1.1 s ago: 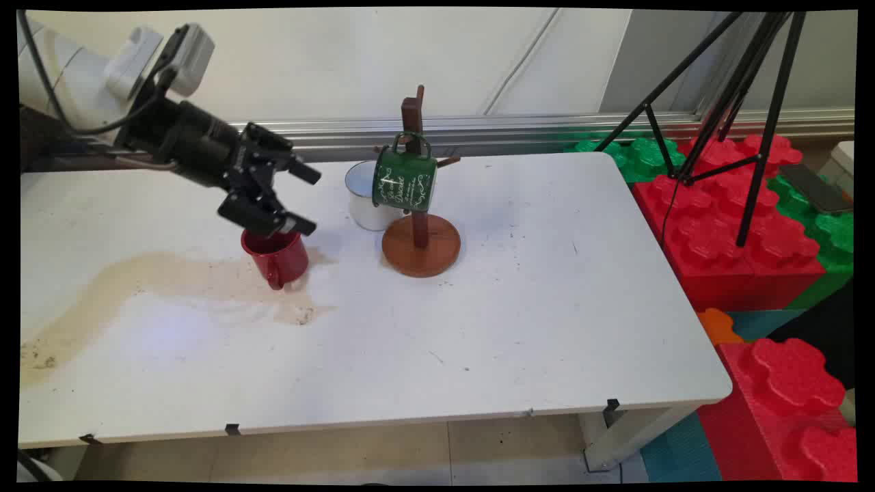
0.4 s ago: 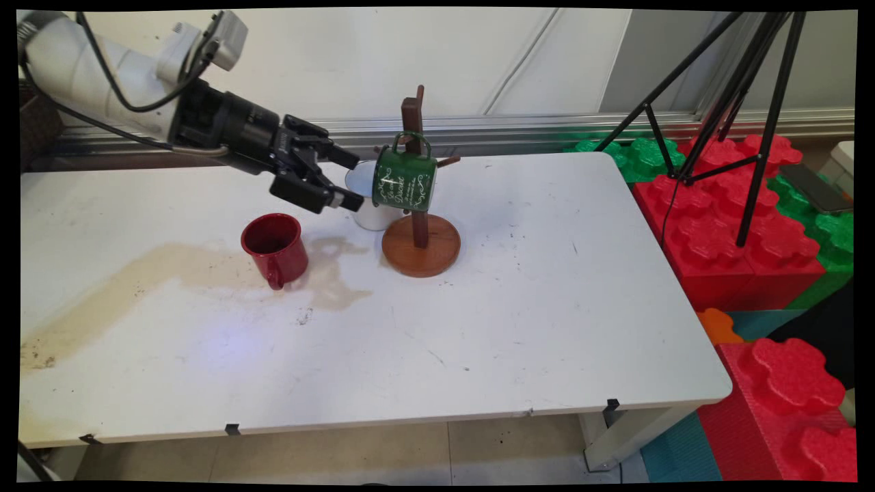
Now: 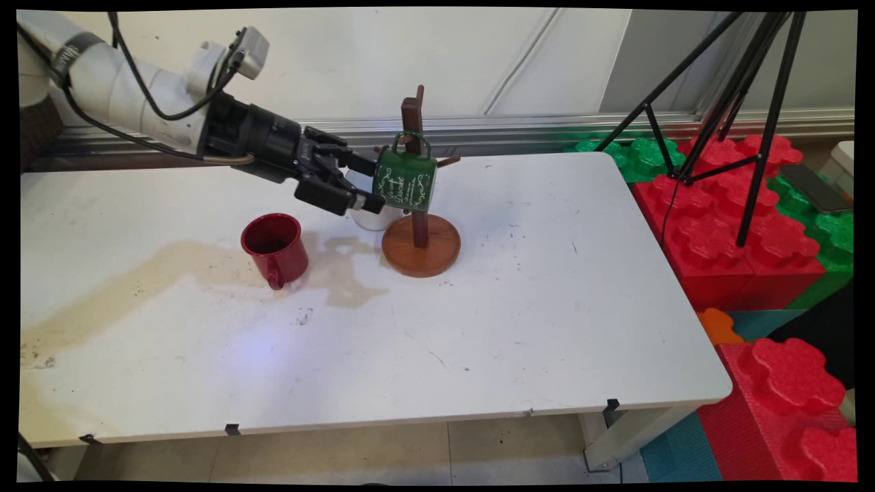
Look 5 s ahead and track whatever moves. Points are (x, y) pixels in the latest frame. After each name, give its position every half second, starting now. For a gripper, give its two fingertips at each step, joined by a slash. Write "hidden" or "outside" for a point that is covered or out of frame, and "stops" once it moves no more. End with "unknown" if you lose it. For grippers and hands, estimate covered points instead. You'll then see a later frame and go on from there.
green mug with white lettering: (405, 178) (406, 178) (424, 182) (426, 186) (424, 196) (421, 208) (409, 227) (383, 258) (352, 284) (320, 309) (309, 313)
black robot gripper: (381, 206)/(381, 172) (396, 209)/(392, 179) (405, 202)/(403, 195) (405, 208)/(404, 200) (399, 217)/(399, 210) (391, 228)/(392, 220) (375, 246)/(377, 240) (346, 278)/(349, 271) (316, 294)/(320, 287) (286, 306)/(290, 299) (279, 303)/(283, 297)

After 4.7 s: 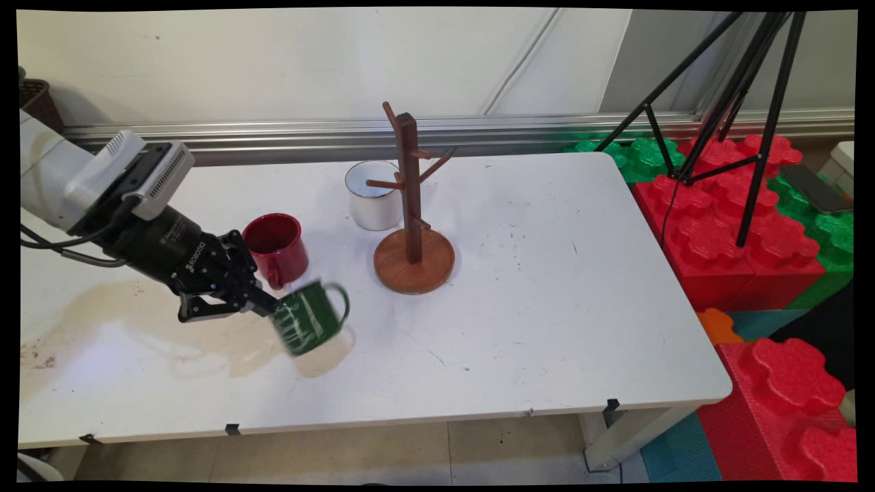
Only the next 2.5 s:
green mug with white lettering: (309, 317) (309, 311) (308, 305) (308, 299) stops
black robot gripper: (276, 310)/(280, 303) (280, 300)/(285, 294) (285, 290)/(290, 284) (289, 280)/(294, 275) stops

